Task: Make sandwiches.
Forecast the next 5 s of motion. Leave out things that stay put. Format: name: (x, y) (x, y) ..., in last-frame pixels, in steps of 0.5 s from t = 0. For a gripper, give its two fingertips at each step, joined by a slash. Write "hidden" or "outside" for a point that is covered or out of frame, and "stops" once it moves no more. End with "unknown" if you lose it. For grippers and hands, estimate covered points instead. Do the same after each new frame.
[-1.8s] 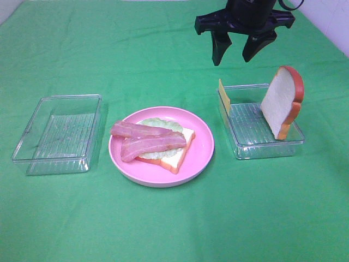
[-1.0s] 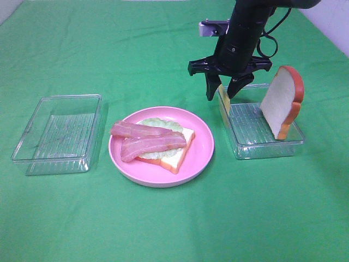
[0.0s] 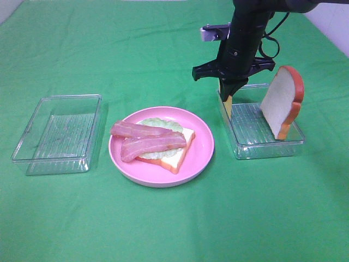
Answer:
yellow cheese slice: (226, 99) (206, 68) (144, 102) (147, 125) (153, 134) (155, 137) stops
white bread slice: (282, 102) (282, 102) (282, 102) (282, 102) (282, 102) (282, 102) (282, 102) (282, 102) (282, 102) (282, 96) (267, 50)
black robot gripper: (224, 102)/(231, 97) (206, 67)/(213, 62) (146, 99)/(153, 94) (155, 122)/(162, 117) (166, 113)/(187, 108) (198, 75)/(231, 72) (247, 52)/(285, 48) (269, 74)/(308, 69) (272, 93)/(304, 90) (283, 85)/(299, 78) (273, 38)/(292, 31)

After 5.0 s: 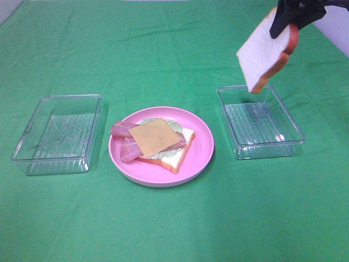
white bread slice: (267, 50) (222, 77) (176, 103) (142, 125) (148, 130) (155, 134) stops
black robot gripper: (273, 38)/(292, 31) (228, 64)/(247, 60) (184, 91)/(202, 89) (150, 114)/(169, 114) (164, 124)/(191, 125) (179, 131)/(213, 133) (219, 101)/(259, 97) (261, 87)/(306, 77) (336, 186)/(345, 175) outside outside

